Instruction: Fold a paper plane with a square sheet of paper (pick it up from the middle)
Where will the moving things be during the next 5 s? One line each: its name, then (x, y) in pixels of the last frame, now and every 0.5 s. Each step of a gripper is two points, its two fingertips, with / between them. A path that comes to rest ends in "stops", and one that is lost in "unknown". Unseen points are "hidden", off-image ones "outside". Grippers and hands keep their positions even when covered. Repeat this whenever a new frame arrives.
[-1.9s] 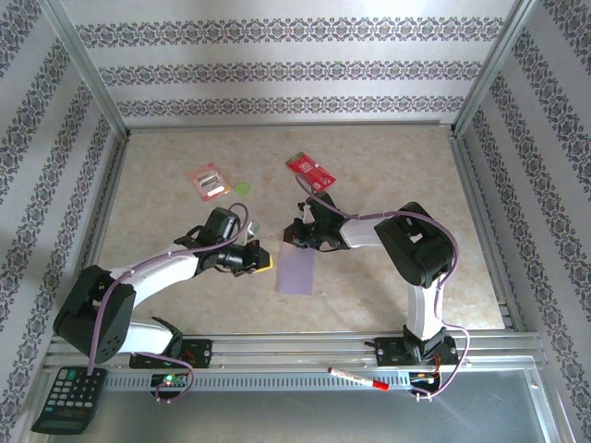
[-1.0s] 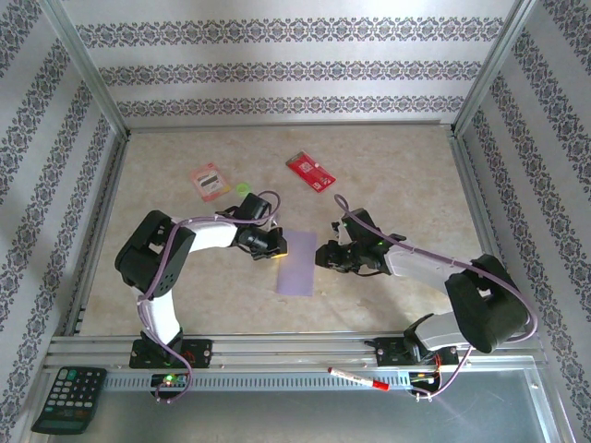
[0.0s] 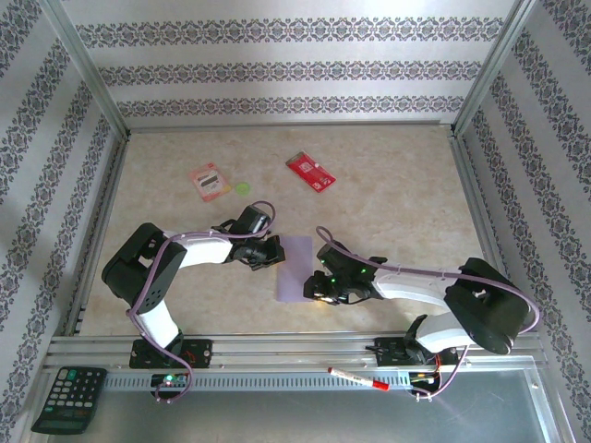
robot's left gripper: (283, 260)/(284, 260) (284, 260)/(284, 260) (283, 260)/(284, 260) (283, 260)/(284, 260) (284, 260)/(284, 260) (283, 260)/(284, 260) (290, 270)/(301, 272) (296, 281)/(311, 295) (299, 281)/(308, 289) (306, 283)/(306, 283) (301, 280)/(311, 290)
robot's right gripper: (306, 295)/(315, 297) (307, 295)/(314, 298) (305, 293)/(312, 296) (300, 287)/(309, 291) (301, 276)/(309, 279) (307, 265)/(307, 265) (309, 261)/(309, 261) (310, 264)/(310, 264) stops

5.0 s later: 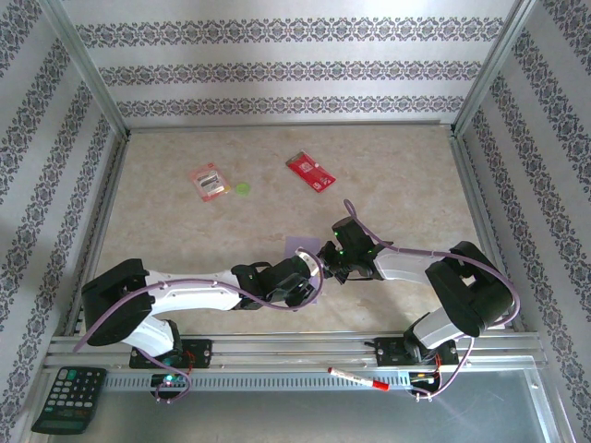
robot's left gripper: (301, 280)/(311, 290) (302, 284)/(311, 294) (305, 285)/(305, 285) (309, 289)/(309, 289) (311, 291)/(311, 291) (304, 280)/(304, 280) (301, 279)/(301, 280) stops
robot's right gripper: (312, 268)/(312, 268) (311, 268)/(311, 268) (312, 267)/(312, 267) (322, 250)/(327, 255) (311, 245)/(313, 248) (310, 255)/(311, 257) stops

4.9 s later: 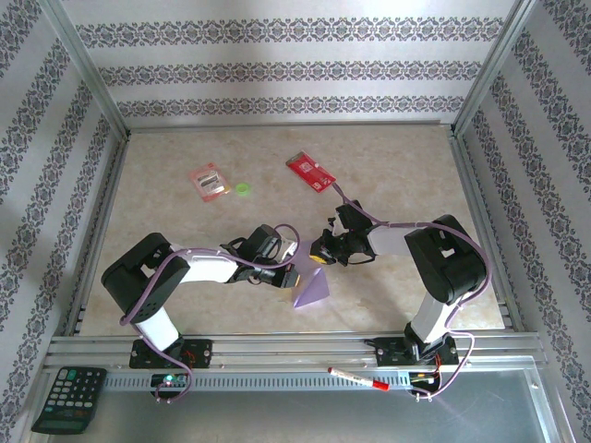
robot's right gripper: (310, 256)/(311, 257) (310, 256)/(311, 257) (310, 256)/(311, 257) (310, 256)/(311, 257) (310, 256)/(311, 257) (310, 256)/(311, 257) (310, 256)/(311, 257) (310, 256)/(311, 257) (308, 254)/(311, 257) (312, 243)/(316, 246) (304, 281)/(305, 281)

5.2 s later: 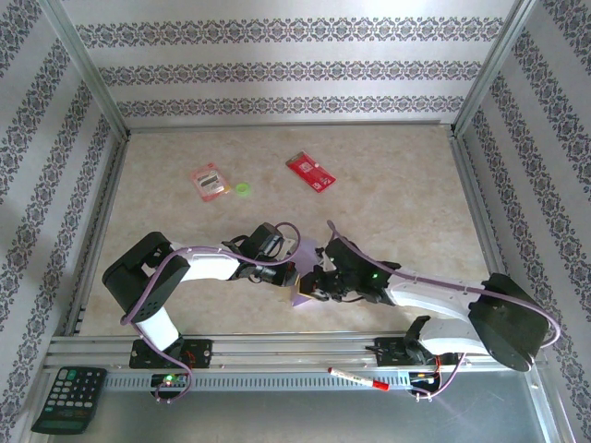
robot's right gripper: (299, 290)/(299, 291) (288, 300)/(288, 300) (288, 298)/(288, 298) (292, 302)/(292, 302) (294, 304)/(294, 304) (295, 304)/(295, 304) (295, 306)/(295, 306) (297, 308)/(298, 308) (297, 298)/(297, 298) (301, 298)/(301, 298) (304, 296)/(305, 296)

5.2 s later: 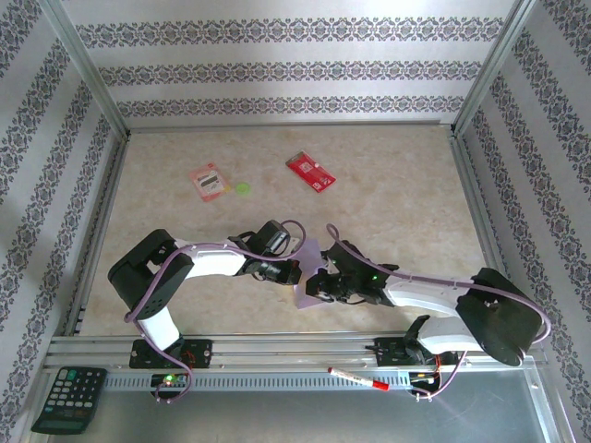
robot's right gripper: (306, 292)/(306, 292) (320, 297)/(320, 297) (321, 298)/(321, 298) (321, 298)/(321, 298) (321, 298)/(321, 298) (316, 293)/(318, 294) (300, 302)/(300, 302) (300, 306)/(300, 306) stops

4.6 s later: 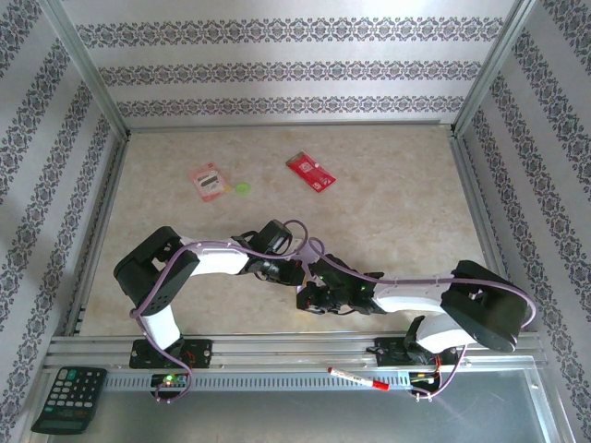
robot's left gripper: (303, 283)/(303, 283) (303, 283)/(303, 283) (303, 283)/(303, 283) (303, 283)/(303, 283) (303, 282)/(303, 283) (304, 282)/(304, 282) (304, 282)/(304, 282) (304, 282)/(304, 282) (297, 277)/(303, 279) (308, 292)/(309, 292) (309, 298)/(309, 298)
robot's right gripper: (297, 306)/(297, 306) (298, 309)/(298, 309) (301, 300)/(301, 300) (305, 291)/(305, 291) (312, 287)/(312, 287) (311, 278)/(311, 278) (318, 281)/(318, 281) stops

